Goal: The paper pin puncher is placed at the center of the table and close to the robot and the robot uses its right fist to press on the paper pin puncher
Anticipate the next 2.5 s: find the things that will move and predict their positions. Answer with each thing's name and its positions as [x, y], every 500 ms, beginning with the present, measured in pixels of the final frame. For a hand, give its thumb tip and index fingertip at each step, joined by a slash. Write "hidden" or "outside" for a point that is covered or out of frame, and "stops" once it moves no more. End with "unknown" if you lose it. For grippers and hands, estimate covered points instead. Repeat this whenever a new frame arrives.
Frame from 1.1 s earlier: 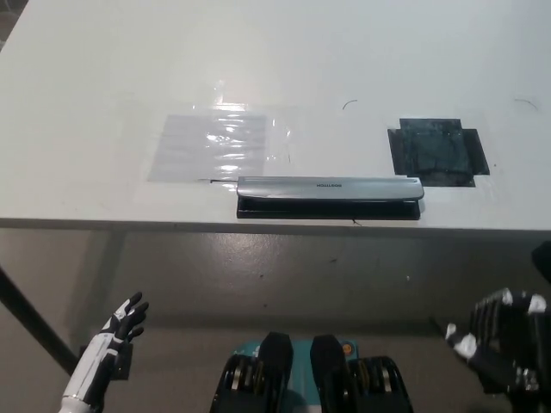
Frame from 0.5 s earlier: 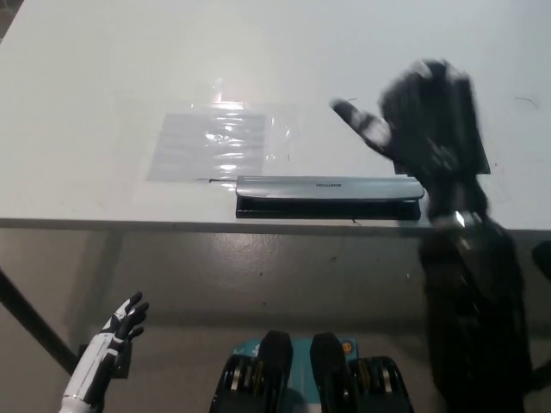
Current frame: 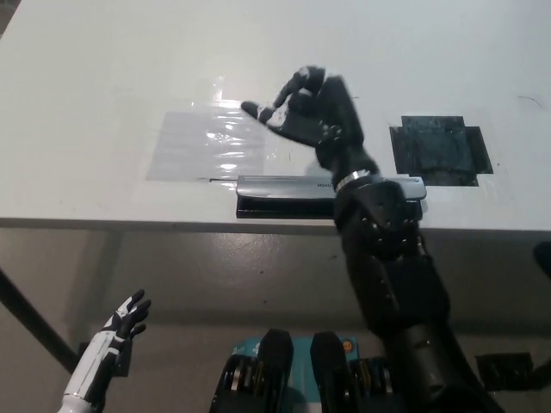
right robot hand: [243, 105]/[275, 105] [242, 156]/[261, 139] [245, 166]/[267, 157] [259, 162]/[279, 149] [321, 144]/[356, 143] [418, 220]/[465, 221]

